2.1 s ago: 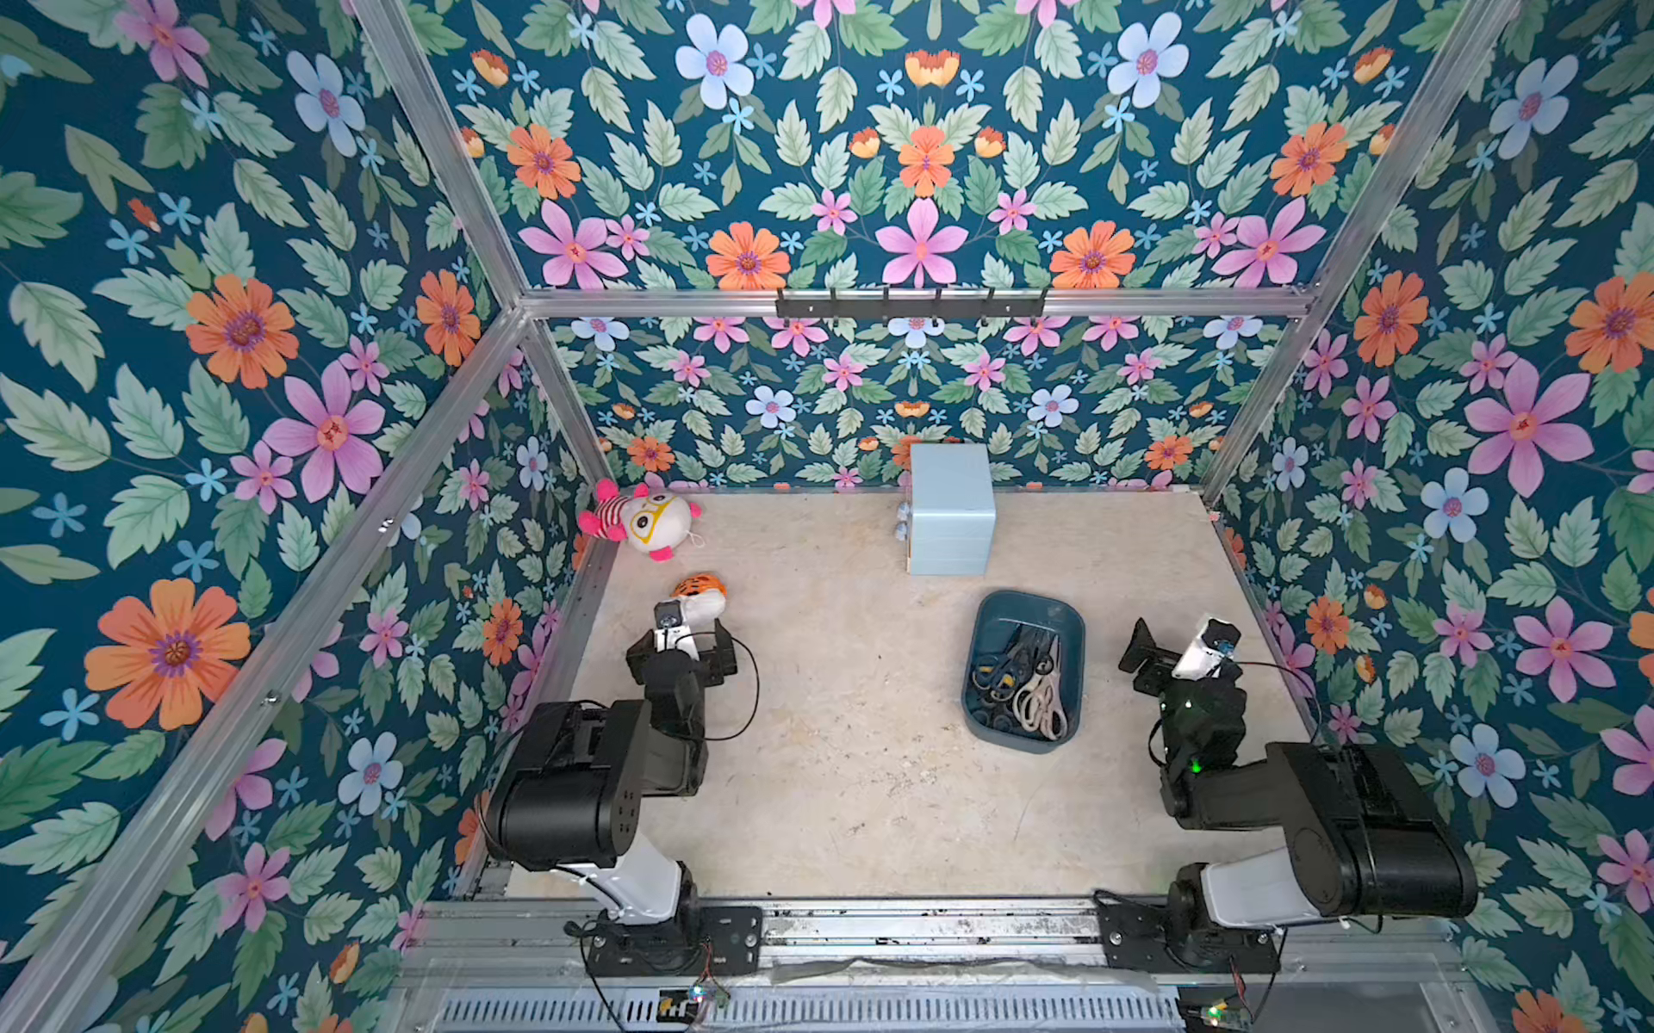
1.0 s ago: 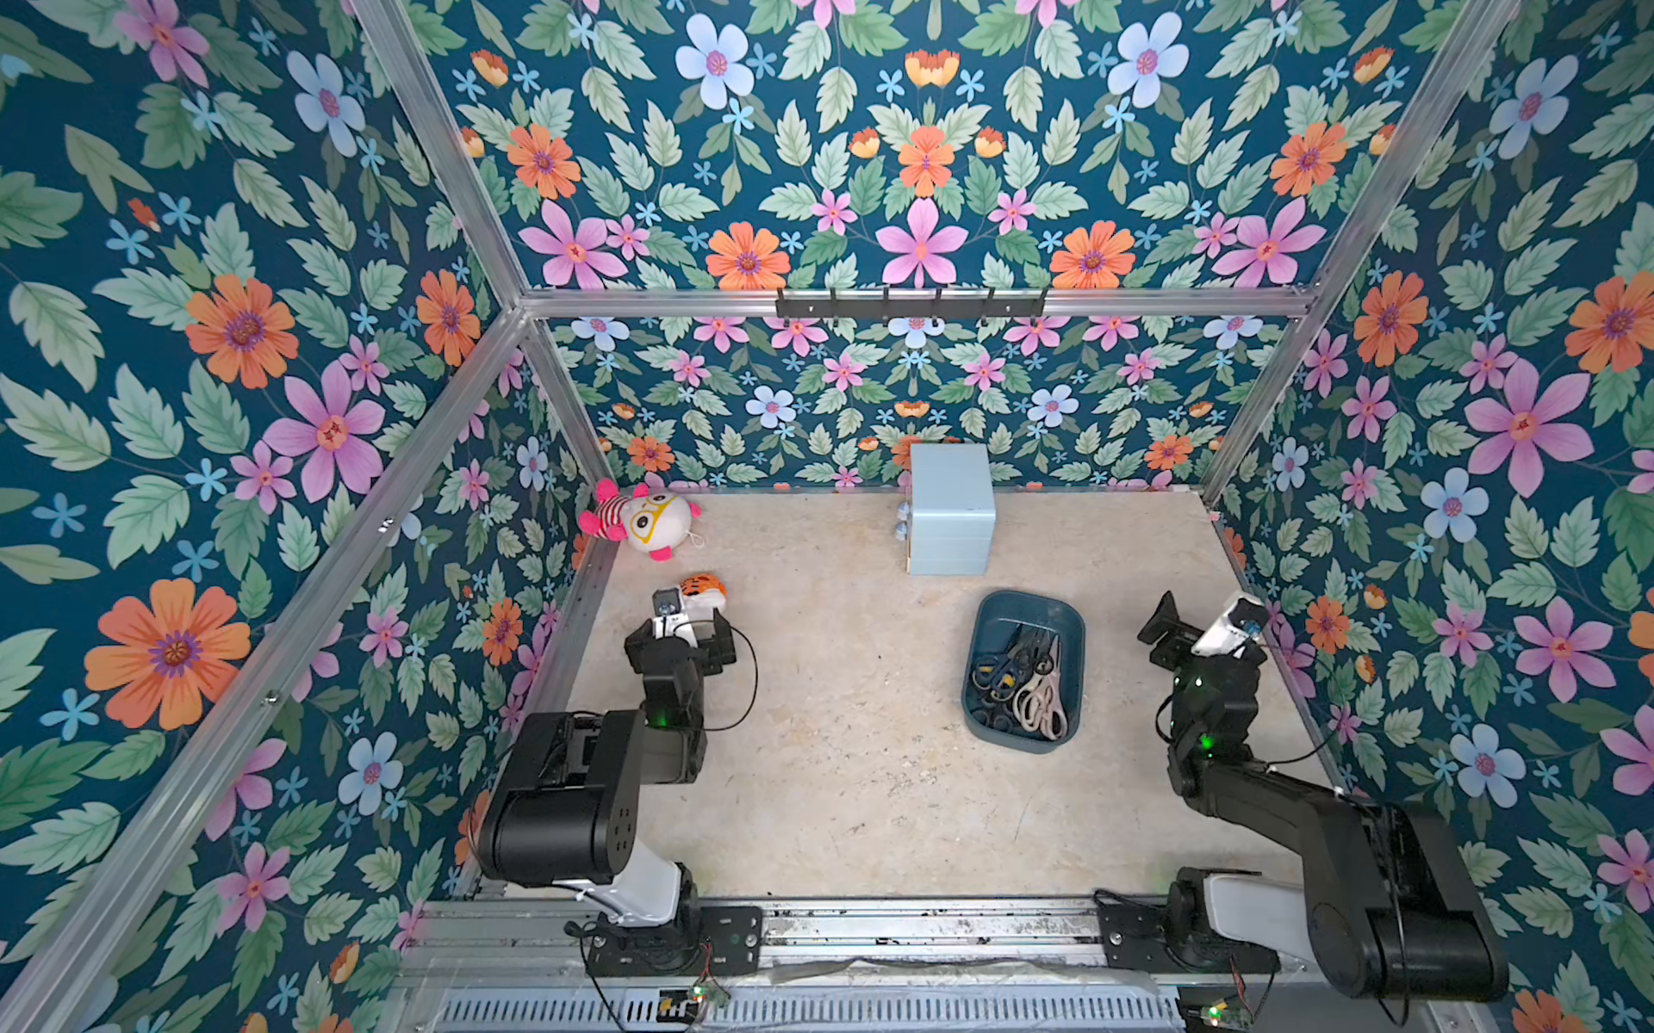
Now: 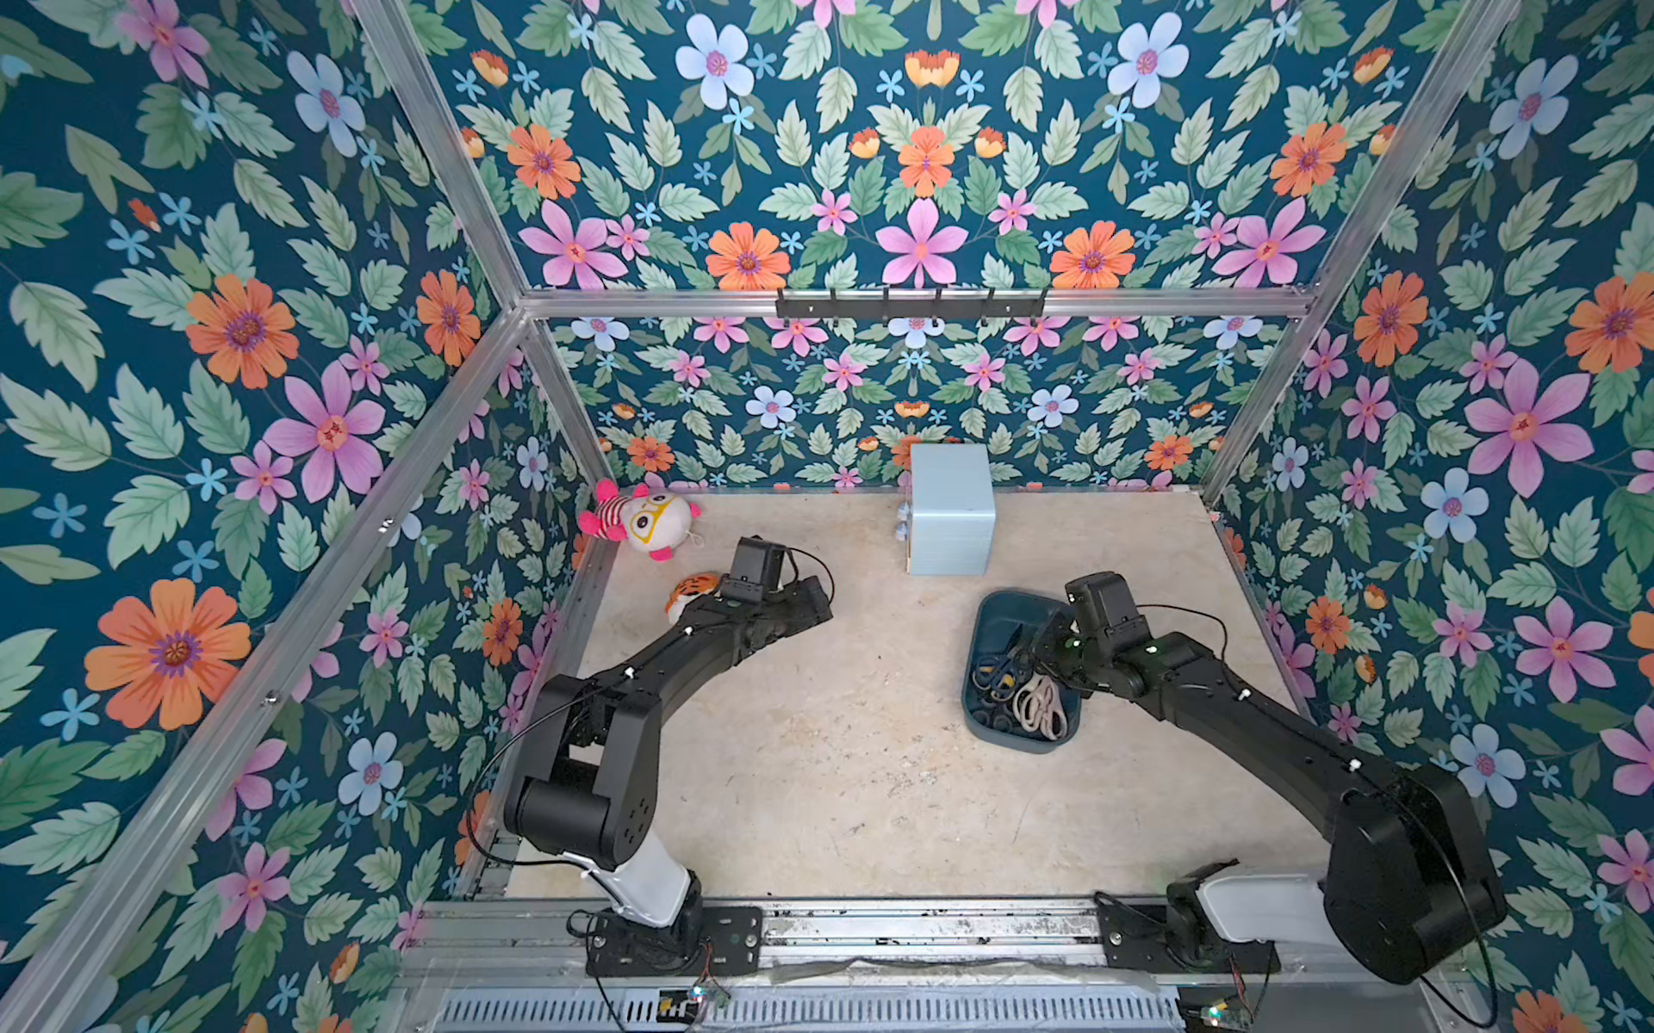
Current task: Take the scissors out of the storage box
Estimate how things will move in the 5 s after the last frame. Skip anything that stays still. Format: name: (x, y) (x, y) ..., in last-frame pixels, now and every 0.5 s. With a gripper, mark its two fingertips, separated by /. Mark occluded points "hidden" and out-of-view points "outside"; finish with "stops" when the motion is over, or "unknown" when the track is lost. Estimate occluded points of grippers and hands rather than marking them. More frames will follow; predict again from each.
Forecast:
black-handled scissors: (1016, 661) (1016, 661) (1016, 661) (1016, 661) (1016, 660) (1008, 644) (898, 630) (841, 627) stops
robot's left gripper: (776, 622)/(825, 600) (768, 641)/(818, 617) (760, 635)/(813, 612) (753, 644)/(806, 621) (751, 650)/(804, 625) (742, 650)/(794, 621) (700, 671)/(748, 632) (696, 677)/(746, 639) (698, 687)/(747, 648) (700, 679)/(748, 640) (740, 665)/(787, 632)
robot's right gripper: (1024, 644)/(1036, 655) (990, 650)/(1003, 661) (986, 662)/(1000, 674) (988, 665)/(1001, 674) (995, 664)/(1004, 671) (985, 648)/(995, 654) (878, 635)/(888, 639) (836, 639)/(846, 641) (832, 637)/(844, 640) (844, 587)/(864, 593) (941, 608)/(962, 612)

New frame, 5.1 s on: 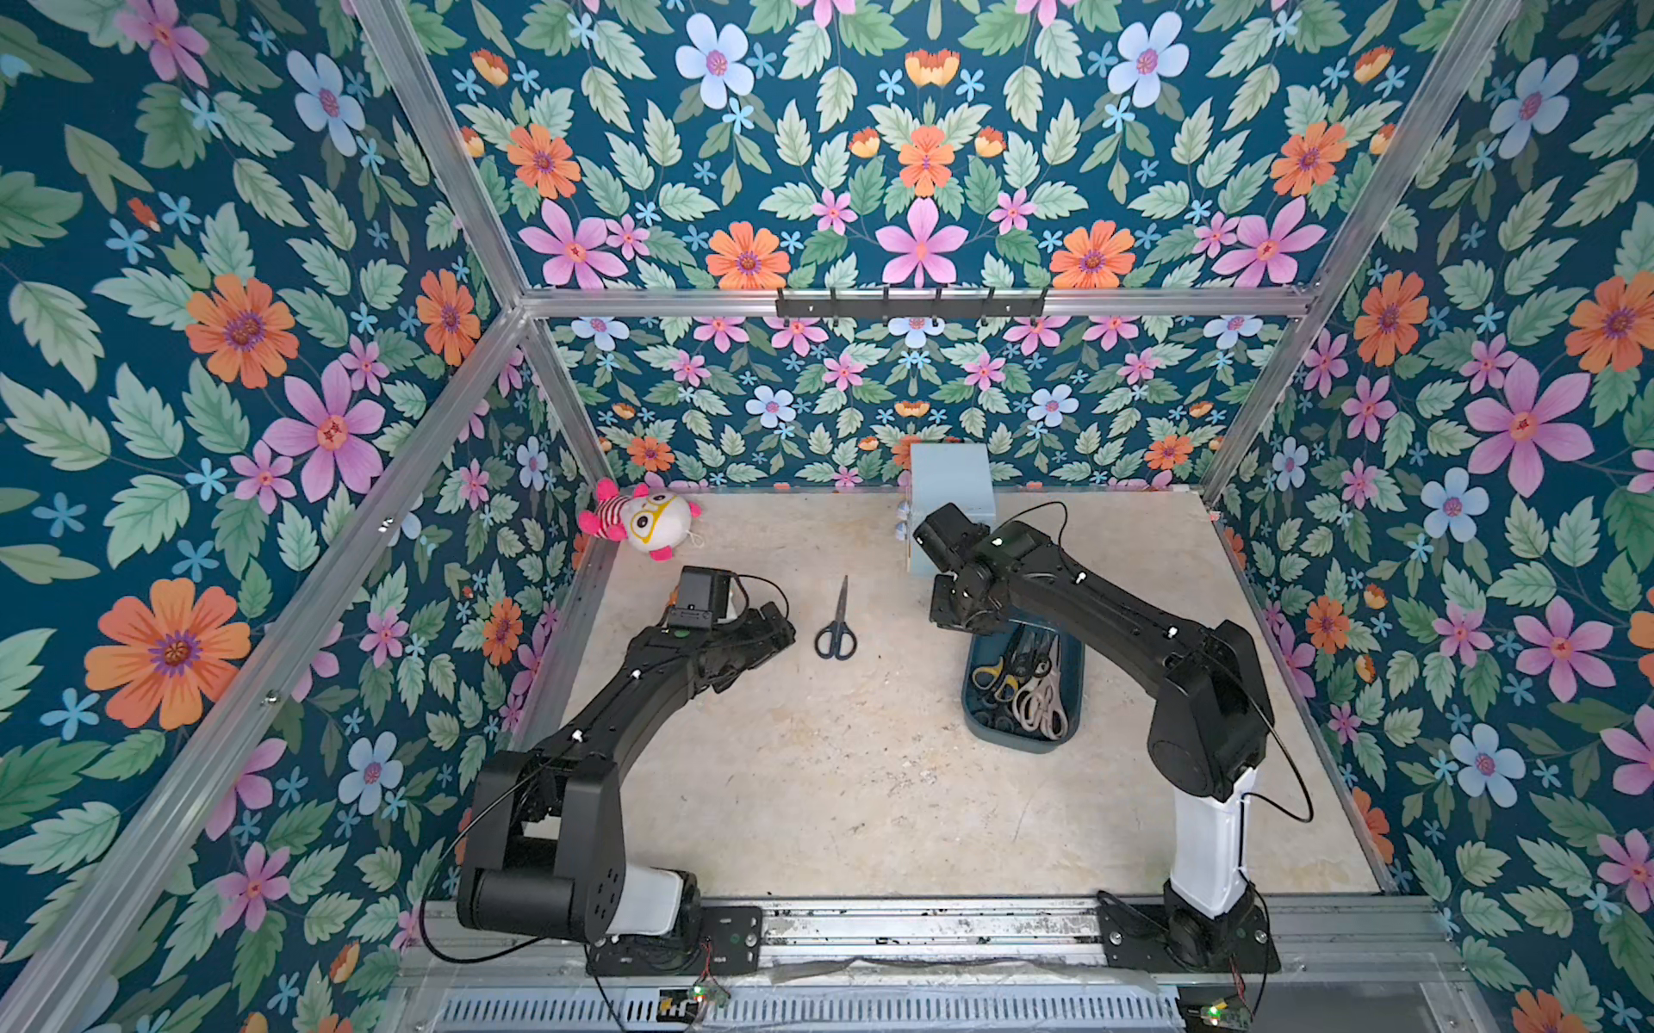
dark teal storage box: (1023, 669) (1029, 668) (1057, 666) (1106, 666) (1123, 666) stops
yellow and black scissors: (1013, 674) (1018, 674) (1042, 671) (1087, 671) (1102, 671) (1109, 671) (1109, 671) (1115, 658) (1080, 630) (975, 622) (907, 627)
pink scissors: (1039, 692) (1045, 691) (1075, 687) (1124, 690) (1141, 690) stops
cream-handled scissors: (1042, 697) (1048, 696) (1078, 692) (1125, 692) (1141, 692) stops
small black scissors: (1023, 671) (1029, 672) (1057, 674) (1107, 678) (1127, 681) hidden hidden (1134, 682) (1134, 682) hidden hidden
robot's right gripper: (950, 617)/(972, 621) (964, 647)/(981, 652) (1001, 652)/(1006, 652) (1066, 658)/(1071, 658) (1083, 627)/(1105, 632) (1094, 674)/(1115, 685) (1090, 684)/(1108, 693) (1097, 679)/(1103, 681) (1095, 644)/(1103, 649) (967, 644)/(975, 648) (896, 637)/(903, 640)

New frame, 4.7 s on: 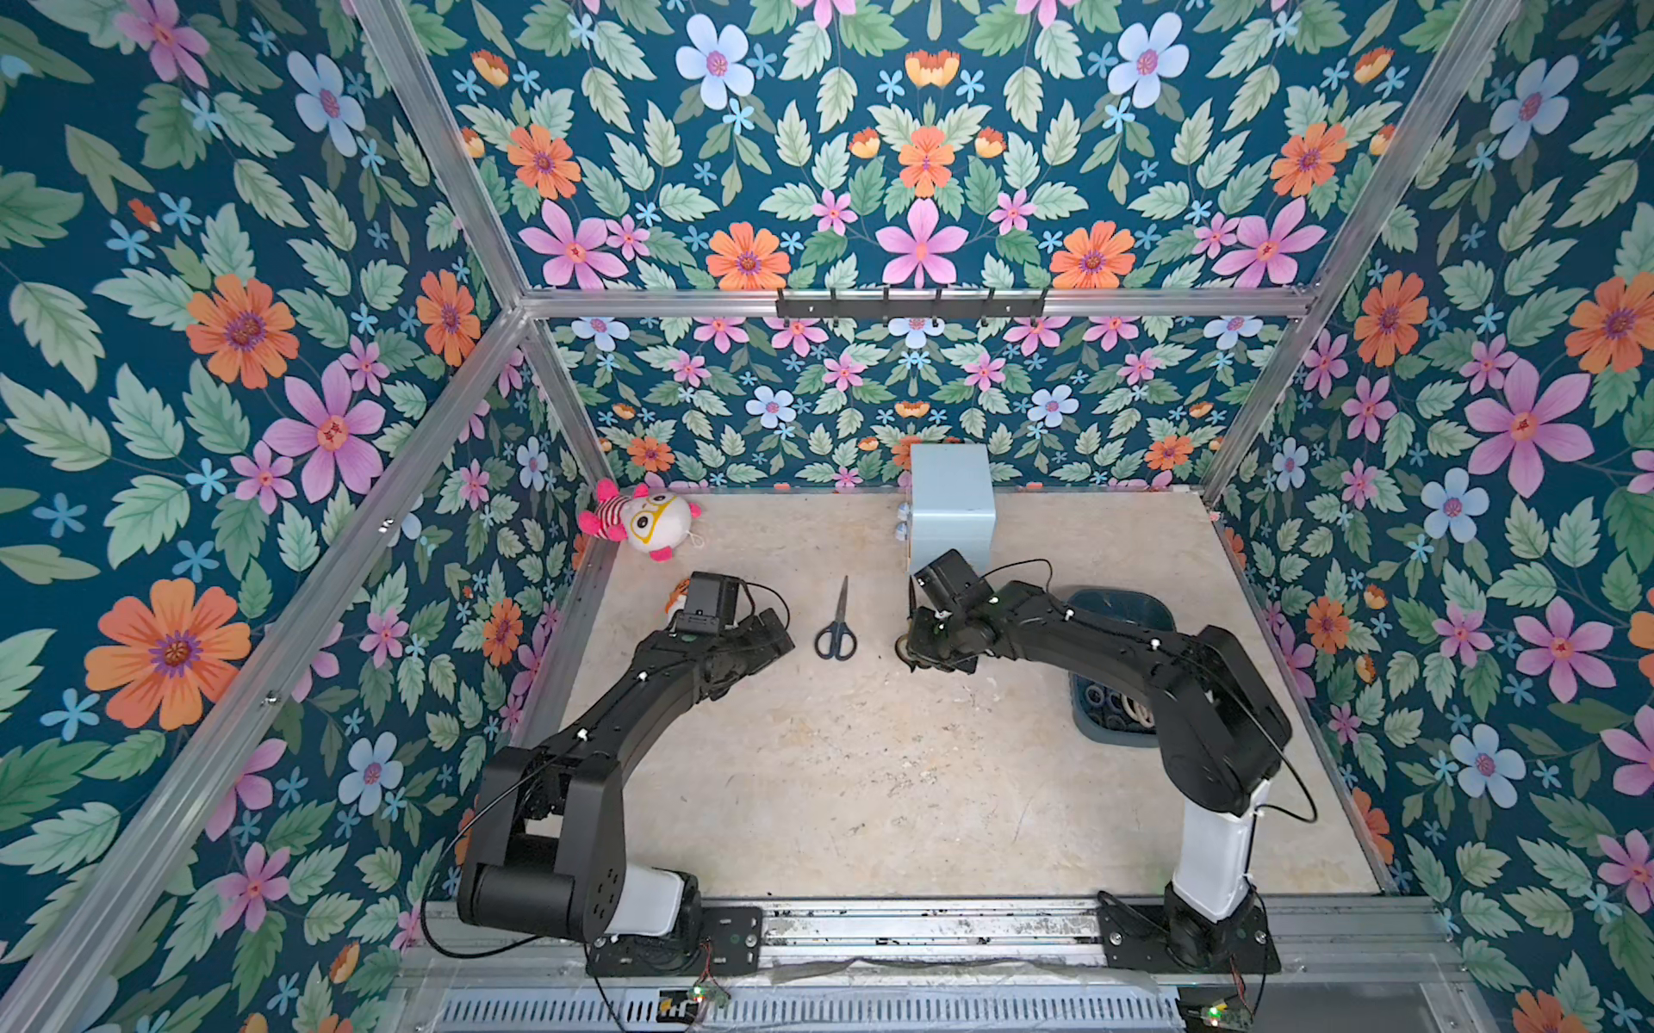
pink scissors: (1147, 690) (1147, 690) (1147, 690) (1147, 690) (1147, 690) (1147, 690) (1147, 690) (1151, 674) (1155, 655) (1129, 639) (1052, 631)
robot's left gripper: (738, 670)/(787, 637) (731, 676)/(781, 641) (729, 682)/(779, 646) (740, 664)/(790, 632) (781, 651)/(831, 626) (802, 647)/(853, 624) (806, 644)/(857, 621) (801, 647)/(853, 625) (799, 651)/(850, 627) (794, 658)/(846, 634) (782, 670)/(833, 641)
robot's right gripper: (915, 649)/(922, 652) (887, 641)/(895, 644) (882, 640)/(896, 644) (900, 601)/(920, 606) (1043, 622)/(1063, 631) (1137, 681)/(1157, 693) (1124, 699)/(1142, 709) (1130, 700)/(1131, 701) (1135, 675)/(1137, 677) (1117, 658)/(1120, 659) (1011, 641)/(1014, 643)

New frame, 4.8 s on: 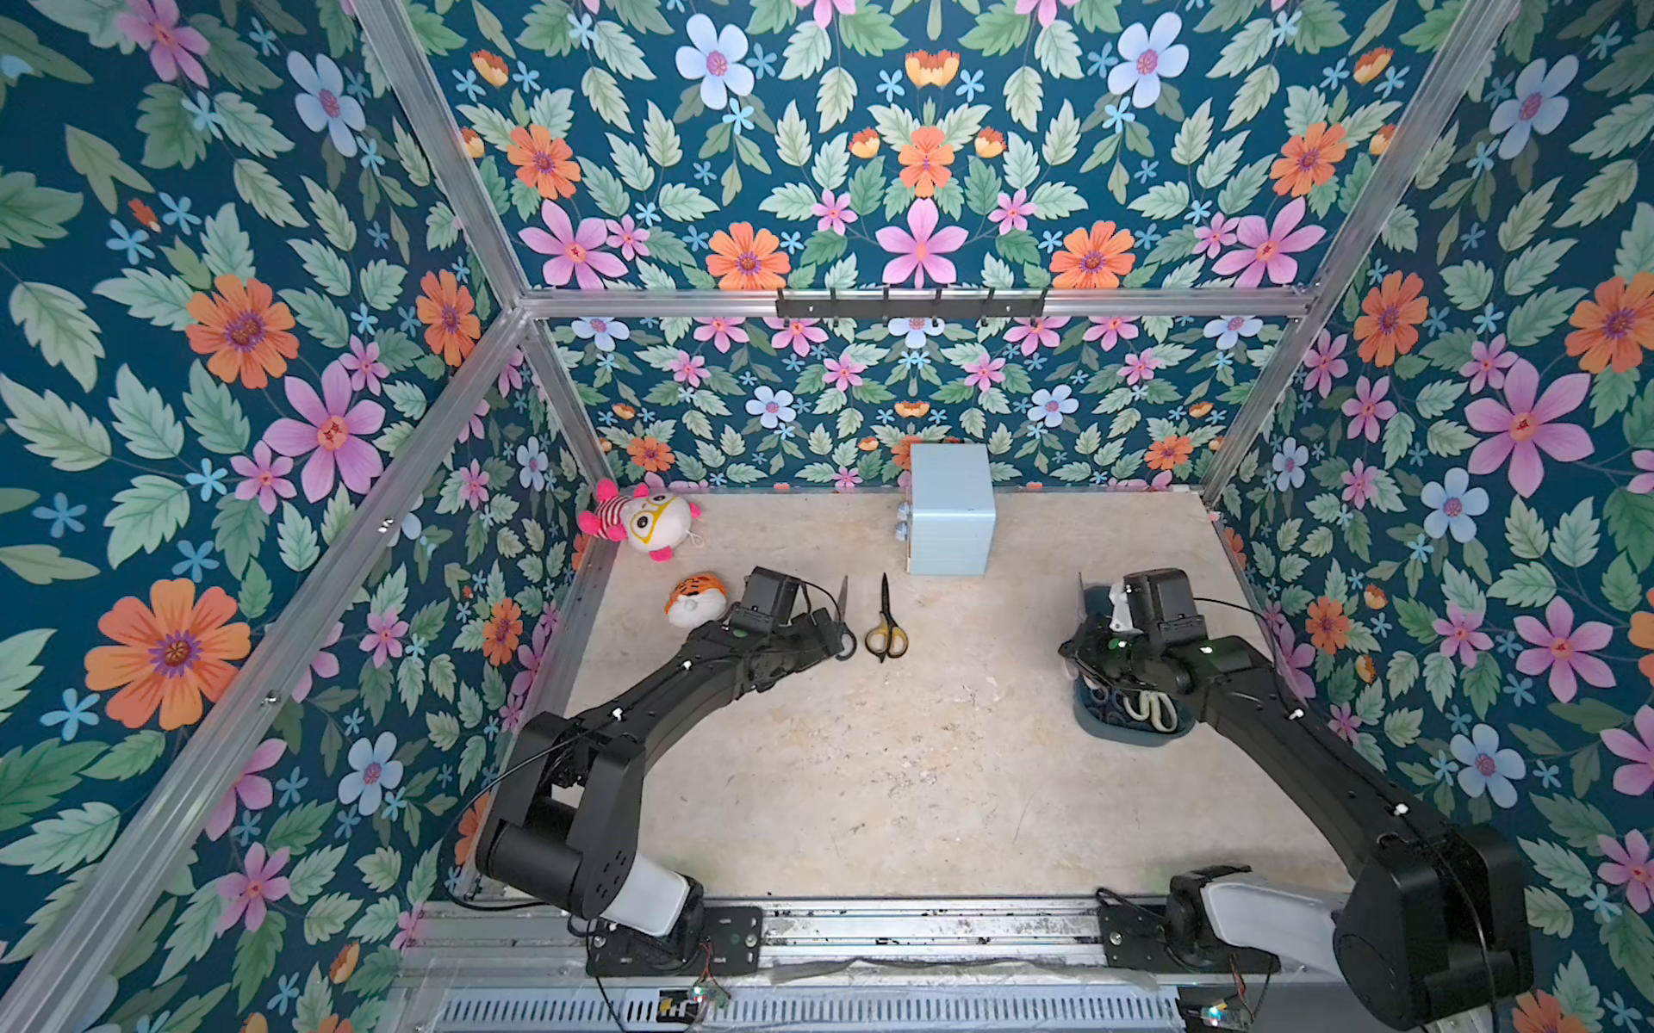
pink scissors: (1085, 633) (1001, 629) (950, 628) stops
robot's left gripper: (787, 664)/(839, 637) (777, 670)/(827, 639) (766, 678)/(818, 645) (765, 679)/(816, 646) (768, 665)/(820, 634) (797, 652)/(850, 629) (826, 629)/(879, 614) (830, 637)/(885, 624) stops
robot's right gripper: (1059, 648)/(1061, 650) (961, 635)/(963, 636) (928, 643)/(930, 644) (924, 652)/(929, 653) (925, 612)/(937, 614) (1035, 637)/(1048, 642) (1136, 679)/(1154, 690) (1125, 695)/(1141, 706) (1122, 693)/(1137, 703) (1120, 694)/(1129, 700) (1126, 688)/(1130, 690)

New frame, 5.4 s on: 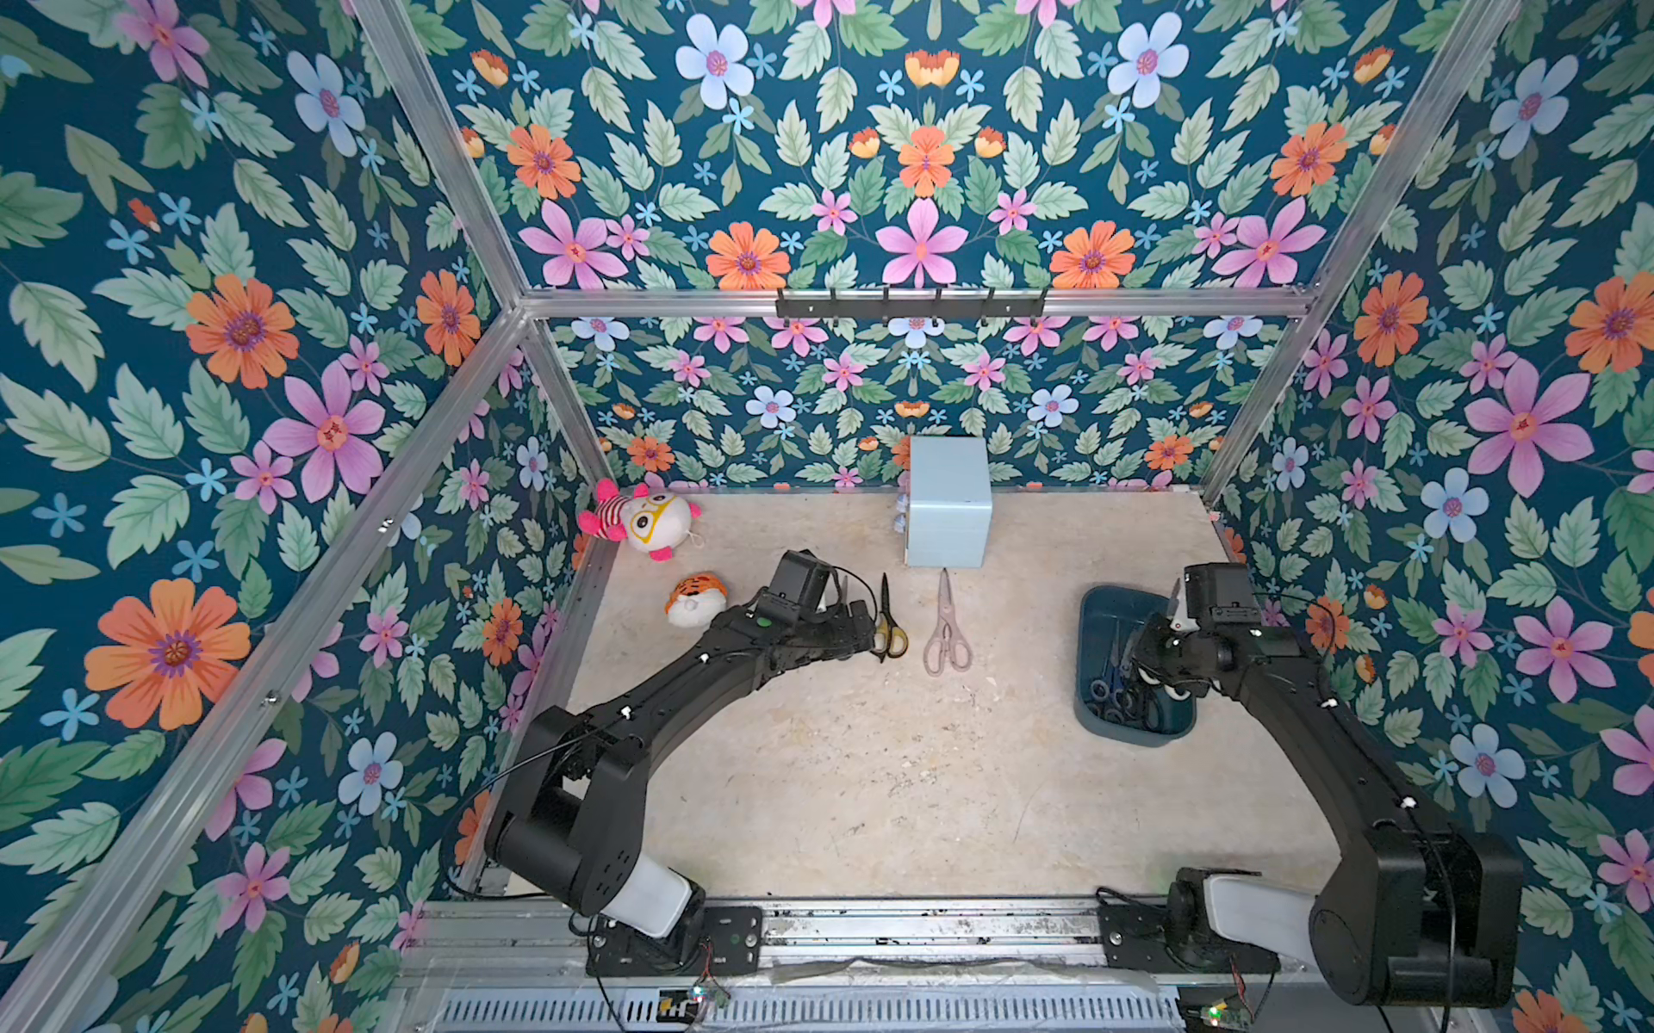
cream-handled scissors: (1173, 643) (1090, 621) (1030, 617) (1013, 625) stops
robot's left gripper: (820, 644)/(875, 628) (805, 650)/(861, 631) (788, 669)/(845, 646) (780, 679)/(837, 654) (774, 681)/(831, 654) (784, 666)/(840, 642) (815, 645)/(870, 627) (835, 646)/(889, 630) stops
robot's right gripper: (1136, 653)/(1140, 656) (1063, 627)/(1066, 629) (1004, 628)/(1008, 630) (991, 646)/(995, 647) (984, 650)/(994, 652) (986, 608)/(1002, 612) (1090, 643)/(1107, 650) (1149, 671)/(1166, 680) (1144, 663)/(1160, 674) (1131, 660)/(1146, 671) (1135, 665)/(1140, 668)

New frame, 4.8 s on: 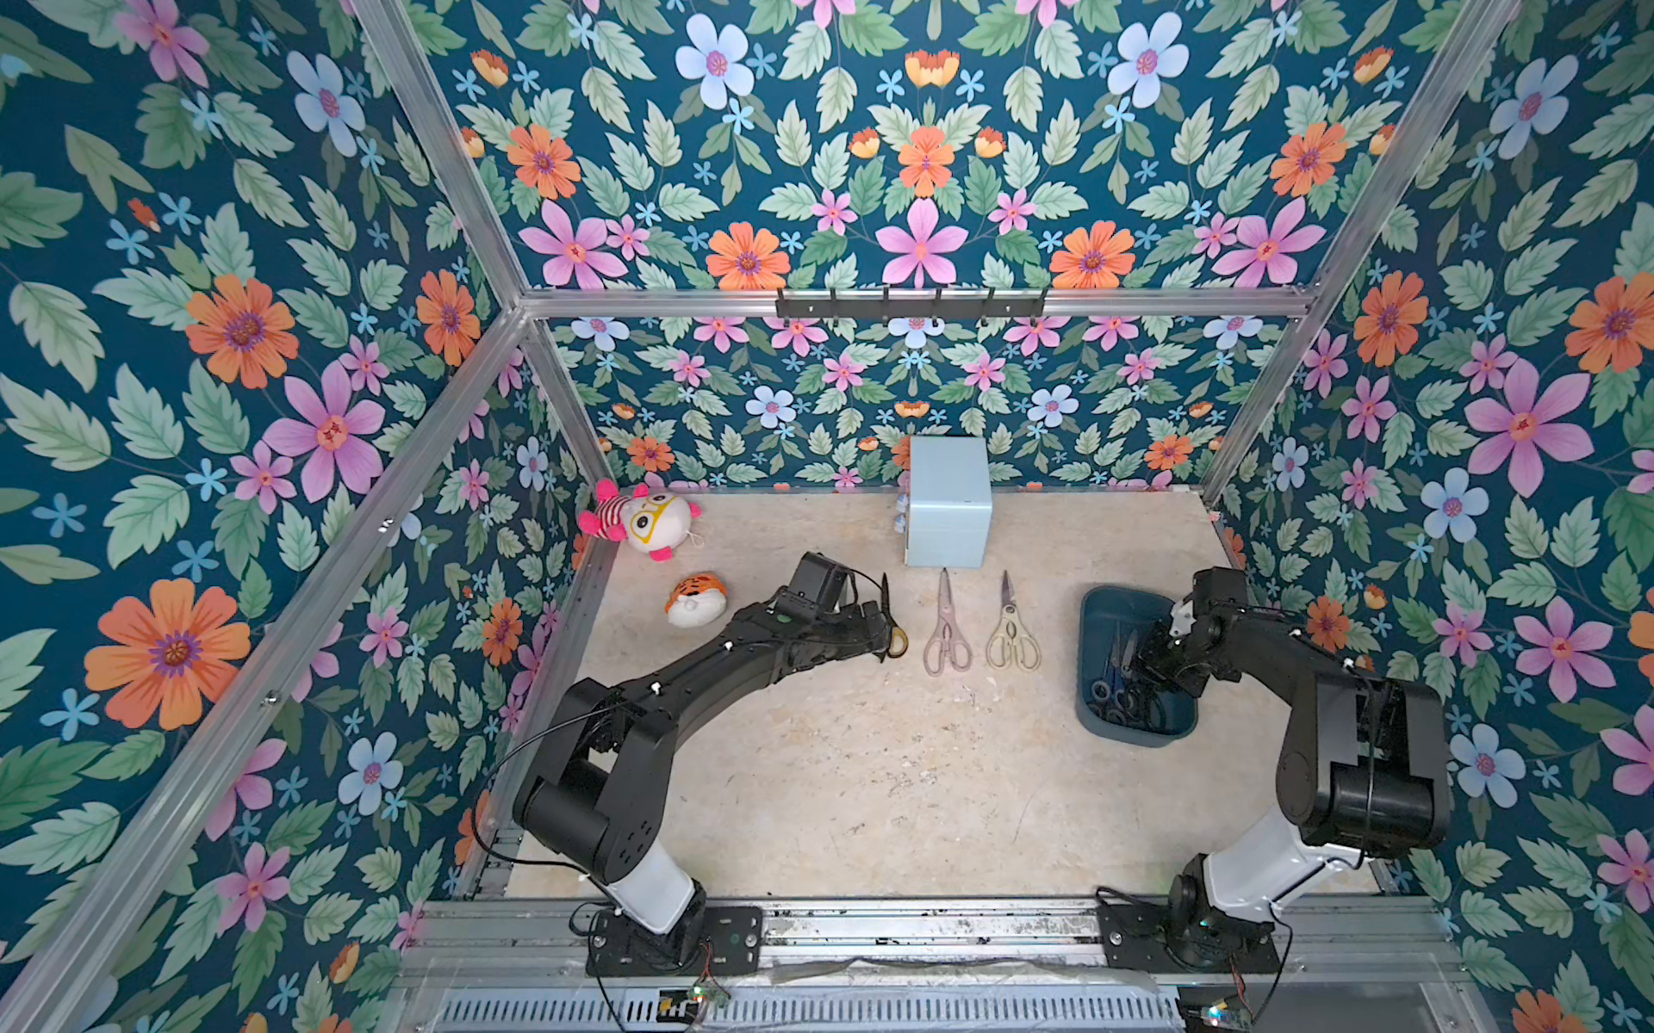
small black scissors: (1134, 682) (1134, 682) (1134, 682) (1137, 677) (1145, 630) (1047, 630) (1062, 641) stops
robot's right gripper: (1132, 664)/(1142, 672) (1138, 663)/(1139, 664) (1130, 662)/(1143, 671) (1136, 666)/(1138, 667) (1129, 624)/(1132, 626) (1034, 629)/(1037, 630) (1045, 653)/(1048, 654) (1058, 660)/(1062, 661) (1050, 649)/(1057, 650) (1046, 613)/(1061, 616) (1121, 625)/(1142, 635)

